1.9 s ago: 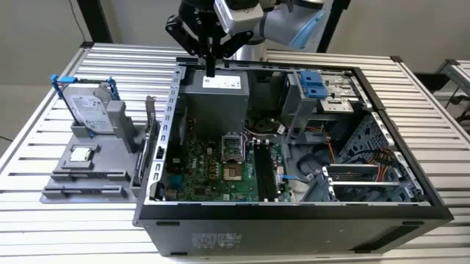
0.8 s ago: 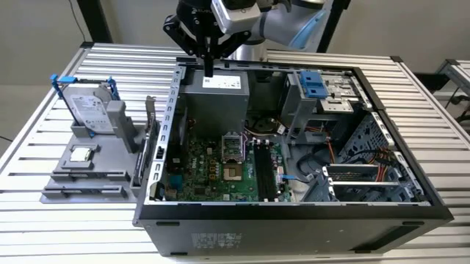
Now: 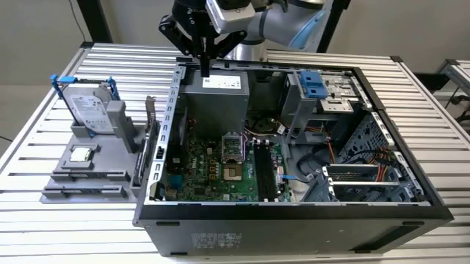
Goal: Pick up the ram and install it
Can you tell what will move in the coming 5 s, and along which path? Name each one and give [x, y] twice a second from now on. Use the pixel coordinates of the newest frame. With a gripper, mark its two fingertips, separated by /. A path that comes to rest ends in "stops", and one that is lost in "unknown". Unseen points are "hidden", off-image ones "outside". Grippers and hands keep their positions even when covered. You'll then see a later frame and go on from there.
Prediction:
gripper: [207, 74]/[207, 74] [203, 74]/[203, 74] [198, 74]/[198, 74] [194, 74]/[194, 74] [189, 74]/[189, 74] [185, 73]/[185, 73] [180, 73]/[180, 73] [175, 73]/[175, 73] [170, 73]/[170, 73] [165, 73]/[165, 73] [160, 73]/[160, 73]

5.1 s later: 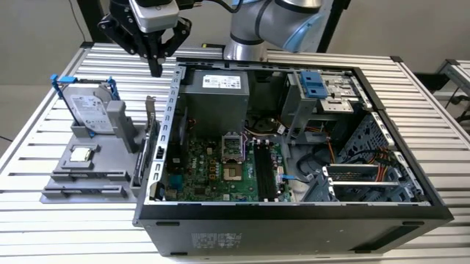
gripper: [159, 73]/[159, 73] [153, 73]/[153, 73] [147, 73]/[147, 73] [140, 73]/[140, 73] [134, 73]/[134, 73] [128, 73]/[128, 73] [122, 73]/[122, 73] [116, 72]/[116, 72] [109, 72]/[109, 72] [103, 72]/[103, 72] [96, 72]/[96, 72]

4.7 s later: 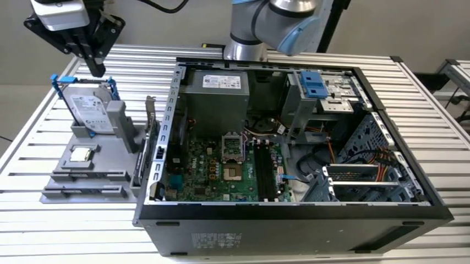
gripper: [100, 72]/[100, 72] [94, 72]/[94, 72] [87, 72]/[87, 72] [80, 72]/[80, 72] [73, 72]/[73, 72] [70, 72]/[70, 72] [69, 73]/[69, 73] [66, 77]/[66, 77] [63, 82]/[63, 82] [60, 87]/[60, 87] [56, 93]/[56, 93]

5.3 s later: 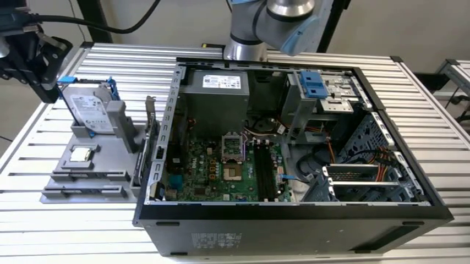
gripper: [54, 97]/[54, 97] [50, 104]/[50, 104] [45, 110]/[45, 110] [41, 114]/[41, 114] [39, 114]/[39, 114] [37, 114]/[37, 114] stops

